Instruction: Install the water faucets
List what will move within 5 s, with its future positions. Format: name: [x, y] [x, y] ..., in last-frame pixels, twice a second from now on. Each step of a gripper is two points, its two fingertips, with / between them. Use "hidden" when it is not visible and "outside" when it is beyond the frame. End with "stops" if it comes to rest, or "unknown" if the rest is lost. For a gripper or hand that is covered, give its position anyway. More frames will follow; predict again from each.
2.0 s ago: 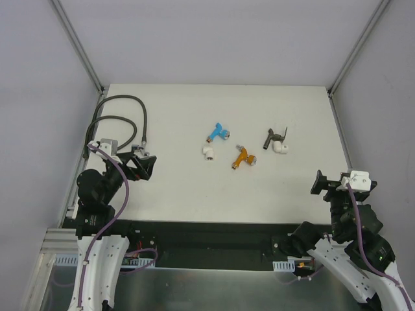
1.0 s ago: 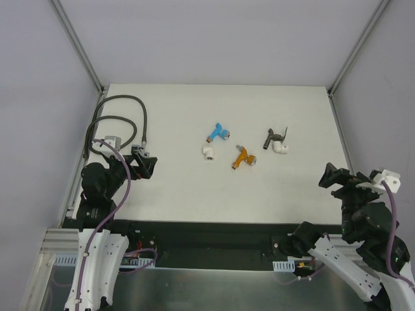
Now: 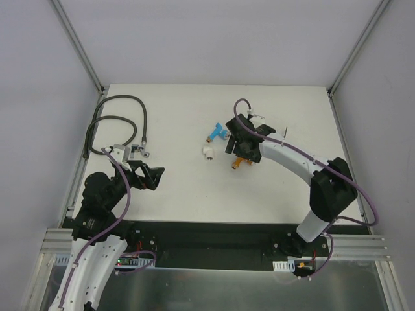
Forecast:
orange faucet: [244, 157] [244, 157] [247, 161] hidden hidden [207, 161] [204, 158] hidden hidden hidden [158, 125]
robot's left gripper: [144, 159]/[164, 166] [145, 161]/[165, 168] [146, 162]/[166, 169] [152, 159]/[171, 165] [172, 122]/[188, 131] [188, 140]/[195, 147] [197, 148]/[201, 155] [203, 154]/[205, 156] [205, 154]/[205, 154] [198, 147]/[198, 147] [159, 125]/[160, 124]
robot's right gripper: [233, 152]/[251, 158] [232, 159]/[244, 164] [237, 165]/[242, 166] [242, 162]/[248, 162] [238, 161]/[244, 157] [223, 171]/[227, 165] [210, 167]/[214, 160] [206, 163]/[210, 157] [205, 164]/[208, 158] [200, 167]/[215, 149] [210, 143]/[228, 138]

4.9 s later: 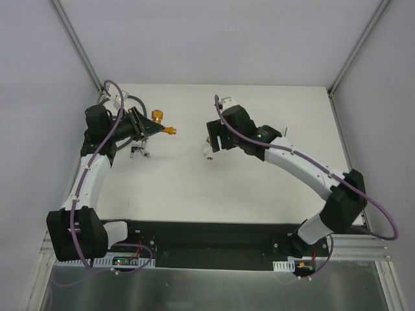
orange faucet: [159, 125] [149, 123] stops
white pipe elbow fitting: [208, 153] [208, 153] [223, 165] [238, 178] [240, 185] [226, 188] stops
robot's left gripper: [163, 126]/[164, 125] [152, 124]/[154, 122] stops
robot's right gripper: [211, 144]/[229, 137] [199, 148]/[214, 143] [209, 157]/[217, 153] [238, 177]/[248, 175] [229, 183]/[248, 184] [212, 186]/[231, 186] [225, 174]/[241, 171] [224, 179]/[239, 174] [234, 181]/[249, 178] [223, 182]/[241, 178] [221, 192]/[239, 189]

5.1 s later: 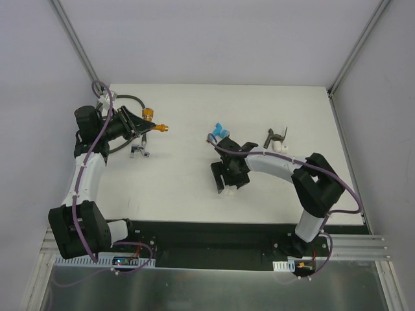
orange faucet: [150, 123] [150, 123] [150, 123] [151, 122] [159, 124] [171, 121] [170, 115] [168, 119] [165, 118] stops
white pipe elbow fitting: [230, 189] [228, 185] [227, 184] [228, 184] [230, 181] [234, 162] [227, 137] [203, 127] [197, 119] [196, 117] [193, 117]
robot's left gripper: [154, 124]/[155, 122] [154, 124]/[155, 122] [154, 124]/[155, 122] [154, 123]/[155, 122] [161, 125]/[162, 124] [177, 121]/[178, 121] [177, 121]/[177, 119] [174, 121]/[173, 119] [172, 119]/[171, 117] stops
robot's right gripper: [220, 191]/[236, 187] [220, 186]/[238, 178] [229, 174]/[246, 175] [225, 178]/[238, 181] [227, 182]/[234, 183] [239, 154]/[247, 155] [227, 130]/[236, 130] [198, 122]/[208, 120] [198, 111]/[208, 110] [194, 112]/[204, 111] [191, 111]/[201, 110]

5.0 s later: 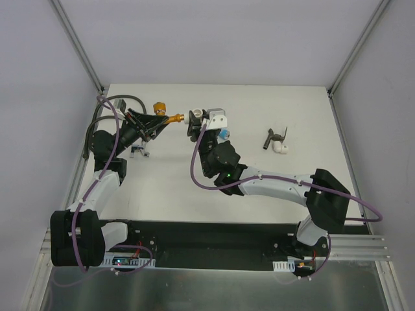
orange faucet: [163, 117] [164, 118] [164, 118] [165, 118] [165, 118] [165, 118] [165, 118] [166, 118] [167, 117] [171, 118] [174, 120]
white pipe elbow fitting: [193, 117] [193, 117] [193, 117] [193, 117] [194, 117] [194, 117] [194, 117] [195, 118] [196, 119] [200, 121] [203, 123]
robot's left gripper: [169, 119]/[168, 116] [170, 119]/[169, 117] [170, 120]/[169, 117] [171, 120]/[169, 117] [171, 119]/[170, 117] [171, 120]/[170, 118] [171, 120]/[170, 118] [171, 120]/[170, 118] [173, 120]/[172, 118] [176, 120]/[175, 118] [179, 122]/[178, 121]
robot's right gripper: [191, 111]/[201, 110] [191, 111]/[201, 109] [190, 111]/[200, 110] [191, 111]/[201, 109] [191, 111]/[201, 109] [191, 112]/[201, 110] [191, 111]/[201, 110] [192, 111]/[201, 110] [193, 109]/[203, 108] [196, 109]/[206, 109] [200, 112]/[209, 113]

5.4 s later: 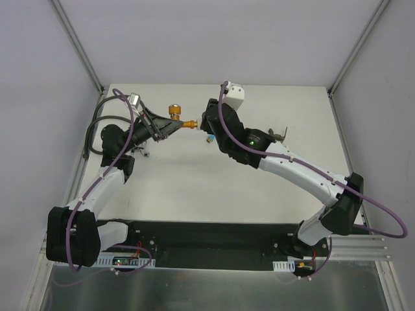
orange faucet: [177, 121] [182, 123] [186, 125] [190, 129] [192, 135] [194, 143] [193, 151] [193, 156] [199, 159] [202, 147] [193, 134]
white pipe elbow fitting: [206, 125] [210, 128] [214, 131] [217, 134] [218, 138] [218, 143] [216, 150] [216, 154] [222, 162] [222, 157] [218, 143]
robot's left gripper: [183, 124]/[183, 123] [187, 125]/[187, 125] [192, 128]/[192, 129] [195, 132]/[196, 134] [197, 138]/[197, 142] [197, 145]/[198, 150] [197, 154]/[197, 159] [196, 156]/[197, 161] [202, 158]/[202, 163] [206, 148]/[206, 151] [198, 135]/[198, 135]
robot's right gripper: [205, 114]/[214, 115] [209, 116]/[218, 117] [213, 118]/[222, 120] [216, 121]/[225, 123] [215, 125]/[224, 127] [214, 132]/[222, 134] [210, 142]/[218, 143] [209, 145]/[217, 146] [211, 127]/[225, 129] [220, 118]/[240, 118] [225, 140]/[244, 123]

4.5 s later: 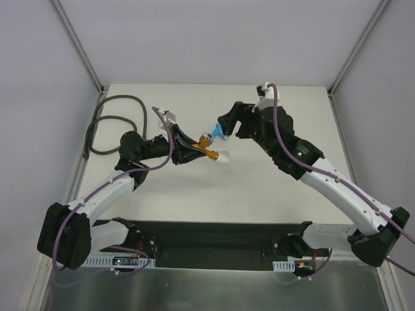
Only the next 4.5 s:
orange faucet: [202, 147] [193, 134] [191, 130] [191, 130] [191, 129] [188, 125] [184, 124] [184, 125] stops
white pipe elbow fitting: [222, 157] [218, 143] [218, 141] [219, 142] [217, 142] [211, 145] [207, 146] [207, 147] [205, 150] [202, 147]
robot's left gripper: [206, 148]/[206, 151] [198, 135]/[198, 136] [195, 132]/[195, 131] [196, 132]/[195, 131] [196, 131]/[195, 131] [194, 128]/[193, 128] [191, 127]/[190, 128] [190, 128]/[189, 128] stops
robot's right gripper: [219, 117]/[240, 118] [225, 139]/[244, 123] [213, 157]/[224, 135] [209, 152]/[218, 134] [207, 146]/[212, 137] [203, 144]/[207, 138] [198, 141]/[202, 141] [198, 139]/[203, 138] [201, 132]/[213, 129] [203, 154]/[219, 130]

